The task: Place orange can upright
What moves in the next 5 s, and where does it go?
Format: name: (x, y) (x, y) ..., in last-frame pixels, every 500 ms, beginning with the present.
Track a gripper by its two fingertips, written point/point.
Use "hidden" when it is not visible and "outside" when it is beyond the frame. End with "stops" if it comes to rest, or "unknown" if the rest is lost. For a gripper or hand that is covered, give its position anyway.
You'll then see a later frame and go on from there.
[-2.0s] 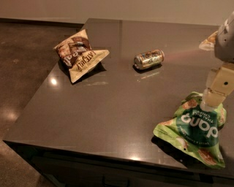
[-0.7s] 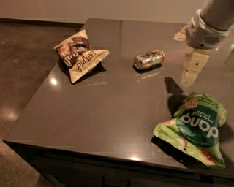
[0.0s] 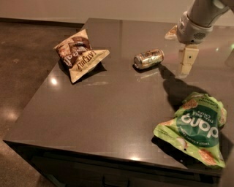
orange can: (149, 60) (149, 60) (149, 60) (149, 60) (149, 60) (149, 60) (149, 60) (151, 59) (155, 54) (161, 46) (164, 43)
robot gripper: (182, 77)/(166, 37) (179, 74)/(161, 37) (175, 71)/(156, 38) (171, 70)/(149, 38) (168, 72)/(144, 40) (167, 73)/(142, 43) (161, 72)/(143, 47) (158, 67)/(148, 52) (162, 62)/(153, 47) (170, 54)/(158, 39) (173, 49)/(161, 34)

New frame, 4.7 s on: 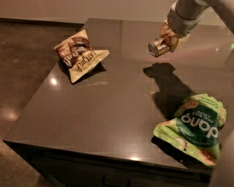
orange can: (163, 44) (165, 42) (165, 41) (165, 40) (165, 36) (167, 32) (168, 31) (171, 31) (170, 33) (168, 36) (166, 40)
robot gripper: (172, 51)/(160, 36) (174, 48)/(161, 33) (175, 47)/(161, 31) (175, 46)/(160, 30) (175, 41)/(160, 26) (175, 36)/(161, 22) (175, 34)/(161, 23) (175, 30)/(163, 24) (174, 30)/(162, 28) (173, 32)/(159, 32) (172, 35)/(157, 36)

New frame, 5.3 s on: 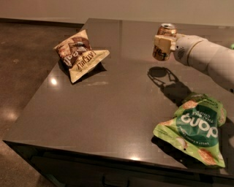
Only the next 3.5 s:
orange can: (165, 42) (164, 43) (161, 45) (157, 46) (153, 48) (149, 51) (147, 53) (145, 54)
robot gripper: (172, 37)/(155, 39) (171, 38)/(154, 41) (168, 39)/(151, 43) (165, 40)/(148, 45) (161, 41)/(144, 47) (157, 44)/(140, 50) (156, 46)/(137, 51) (154, 47)/(135, 53)

